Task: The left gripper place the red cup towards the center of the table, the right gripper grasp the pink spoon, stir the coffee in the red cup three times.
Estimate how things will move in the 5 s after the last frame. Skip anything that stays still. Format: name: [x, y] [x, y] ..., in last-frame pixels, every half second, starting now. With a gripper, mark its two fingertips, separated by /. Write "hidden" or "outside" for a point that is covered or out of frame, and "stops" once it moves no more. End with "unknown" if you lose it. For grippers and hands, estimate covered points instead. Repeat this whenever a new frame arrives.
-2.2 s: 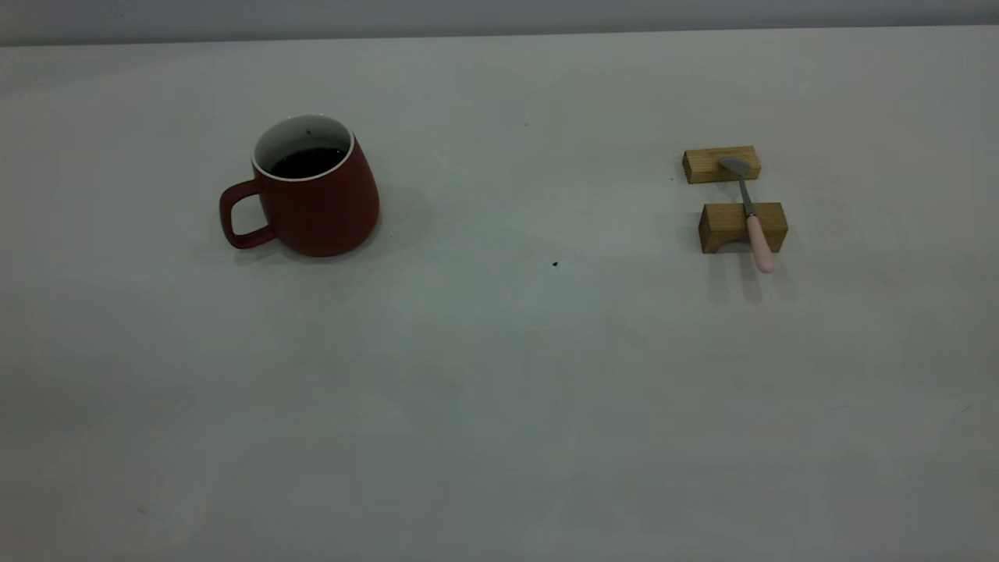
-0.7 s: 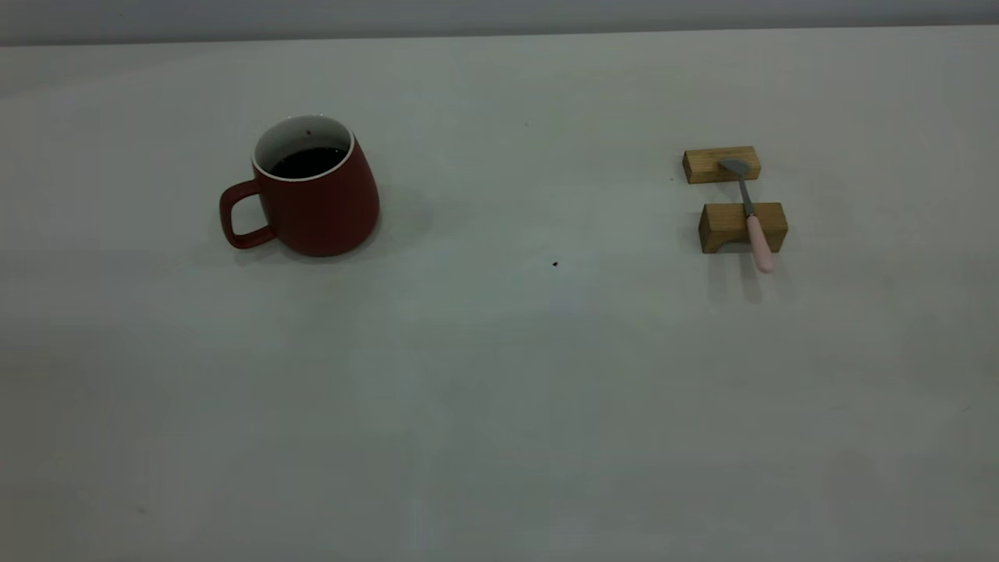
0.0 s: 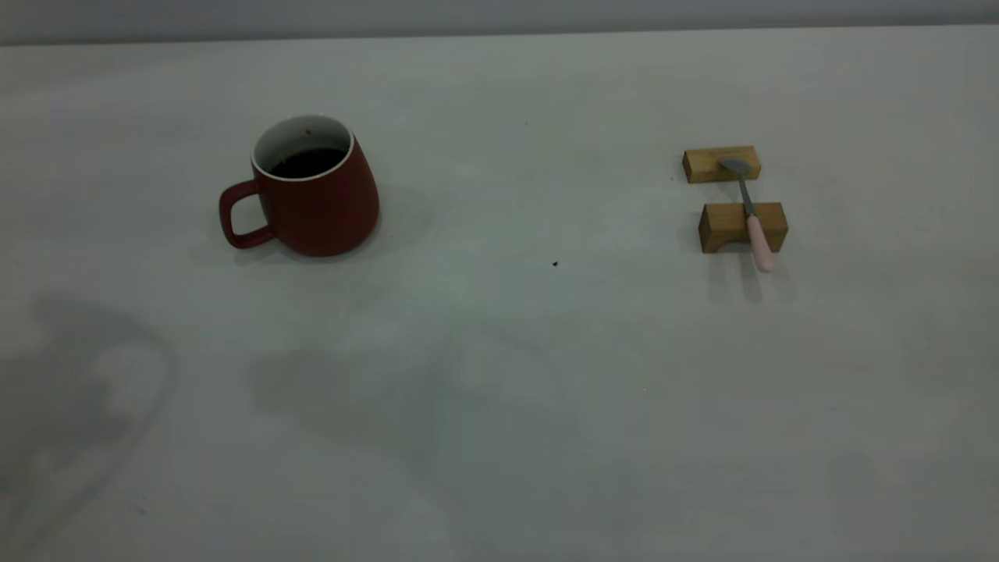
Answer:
red cup: [307, 186] [308, 186] [309, 187] [350, 188] [440, 190] [495, 189] stops
robot's left gripper: outside [87, 67]/[113, 99] [198, 144]/[196, 174] [281, 175]/[275, 205] [390, 177]/[389, 210] [430, 183]/[430, 217] [239, 12]/[257, 42] outside outside outside outside

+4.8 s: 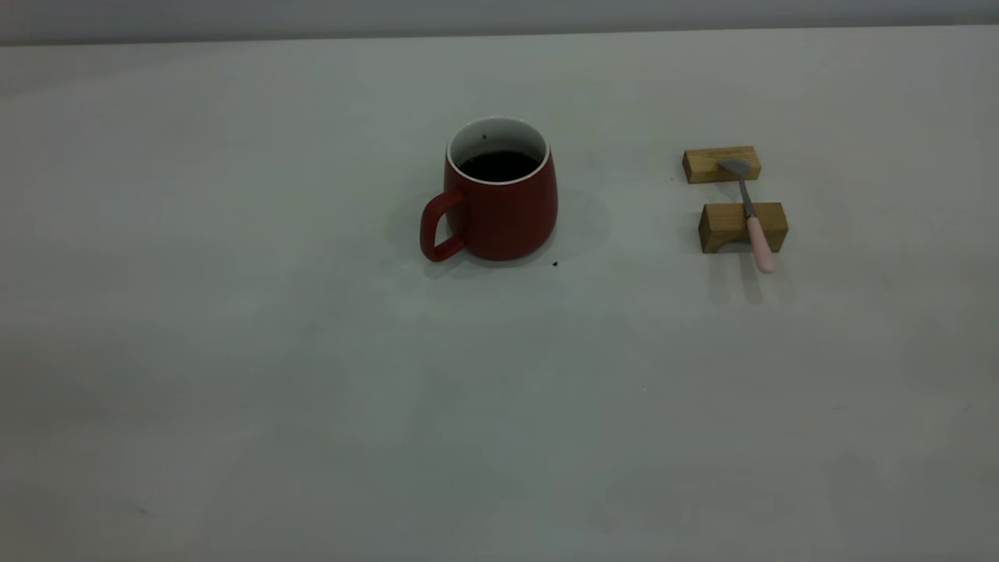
pink-handled spoon: [751, 215] [751, 215] [751, 215] [751, 215] [751, 215] [751, 215] [751, 215] [750, 215] [712, 186] [571, 74] [479, 12]
robot's right gripper: outside outside outside [855, 80]/[924, 96] [763, 169]/[825, 177] [724, 219]/[784, 223] [726, 249]/[784, 250] [733, 271]/[780, 271] [750, 241]/[763, 241] [520, 105]/[533, 119] outside

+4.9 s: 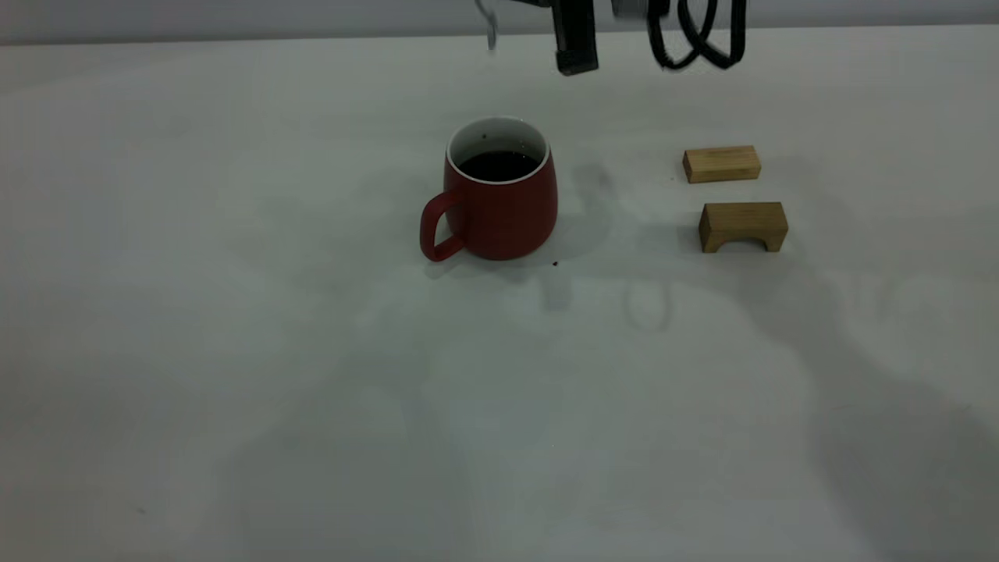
pink-handled spoon: [479, 0] [479, 50] [485, 87] [477, 111] [489, 132] [506, 131] [485, 129] [487, 145] [504, 162] [505, 172] [516, 155]
robot's right gripper: outside outside [444, 28]/[441, 40] [450, 65]/[448, 75] [468, 63]/[466, 73] [427, 72]/[425, 83] [451, 94]/[450, 105] [478, 71]/[476, 81] [464, 110]/[463, 121] [454, 119]/[477, 194] [527, 123]/[580, 172]

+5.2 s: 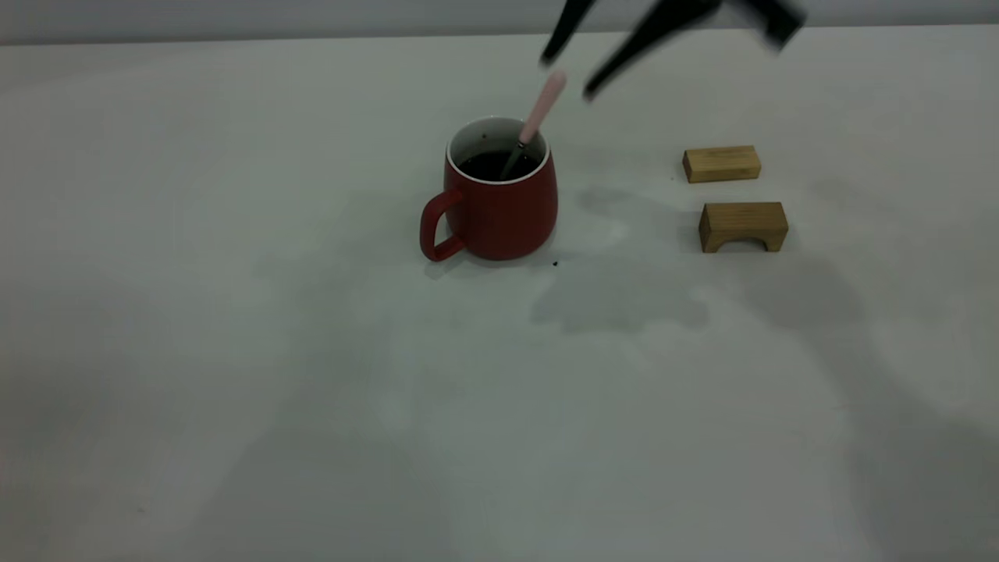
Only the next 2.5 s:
robot's right gripper: [549, 40]/[586, 72] outside outside outside outside outside

